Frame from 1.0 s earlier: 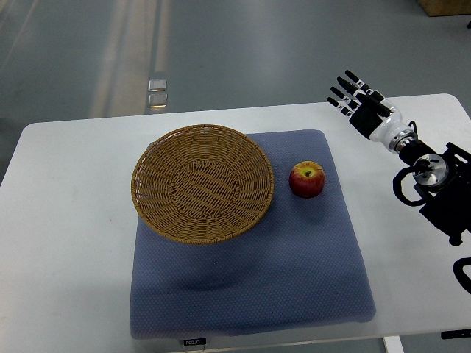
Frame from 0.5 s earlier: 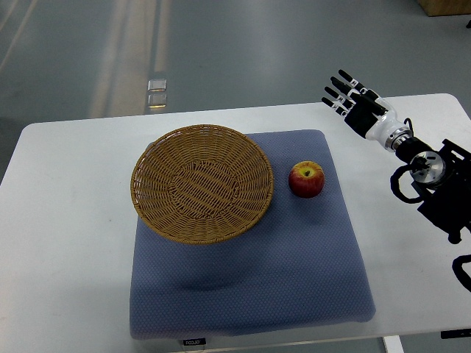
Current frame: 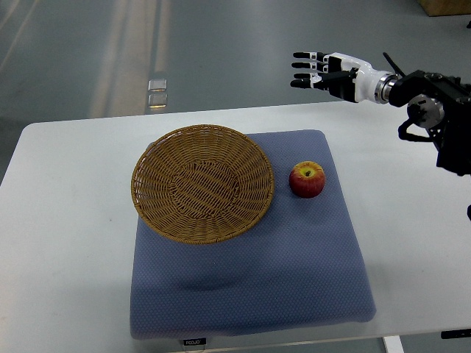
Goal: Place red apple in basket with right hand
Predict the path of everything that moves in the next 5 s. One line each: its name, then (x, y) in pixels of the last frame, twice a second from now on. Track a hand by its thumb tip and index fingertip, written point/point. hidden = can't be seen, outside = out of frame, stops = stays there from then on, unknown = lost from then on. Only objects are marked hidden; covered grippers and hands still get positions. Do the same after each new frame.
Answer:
red apple: (307, 179) (307, 179) (307, 179) (307, 179) (307, 179) (307, 179) (311, 175) (316, 133) (290, 105) (212, 136) (203, 164)
black and white robot hand: (313, 85)/(294, 54) (321, 107)/(296, 68) (341, 160)/(308, 127) (320, 185)/(292, 152) (318, 192)/(292, 158) (315, 196)/(295, 164) (317, 192)/(300, 163) (324, 151)/(304, 119) (302, 125)/(276, 88) (225, 154)/(198, 119) (214, 182)/(190, 150)

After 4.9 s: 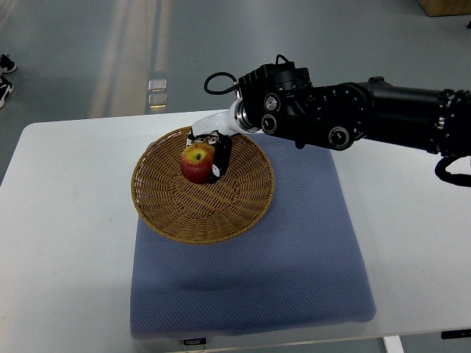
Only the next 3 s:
red apple: (199, 163) (214, 169) (217, 174) (218, 175) stops
black and white robot hand: (210, 181)/(186, 149) (225, 186)/(202, 156) (225, 182)/(205, 151) (222, 138)/(206, 103) (218, 93)/(207, 54) (228, 59)/(224, 21) (292, 68)/(303, 50)

